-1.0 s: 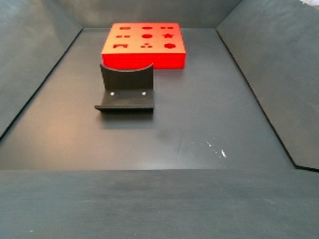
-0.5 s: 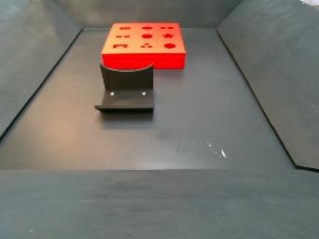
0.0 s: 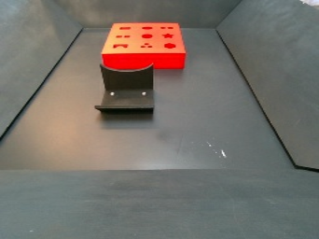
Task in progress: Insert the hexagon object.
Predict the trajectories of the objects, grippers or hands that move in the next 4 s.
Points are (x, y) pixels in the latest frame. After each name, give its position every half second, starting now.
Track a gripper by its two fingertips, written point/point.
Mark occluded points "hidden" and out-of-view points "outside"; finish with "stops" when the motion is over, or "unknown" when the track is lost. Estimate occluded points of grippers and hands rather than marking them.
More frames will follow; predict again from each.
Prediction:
brown hexagonal peg: hidden (172, 3) (170, 11) (169, 18) (170, 24) (172, 28) (173, 33) (175, 38) (176, 43)
red block with shaped holes: (144, 46) (144, 46) (144, 46) (144, 46) (144, 46) (144, 46) (146, 46) (148, 46) (151, 46)
robot gripper: outside outside (162, 3)/(178, 4) (162, 13)/(176, 14) (163, 19)/(178, 20) (165, 24)/(180, 25) (167, 28)/(181, 29) (168, 34)/(182, 35) (169, 39)/(183, 40)

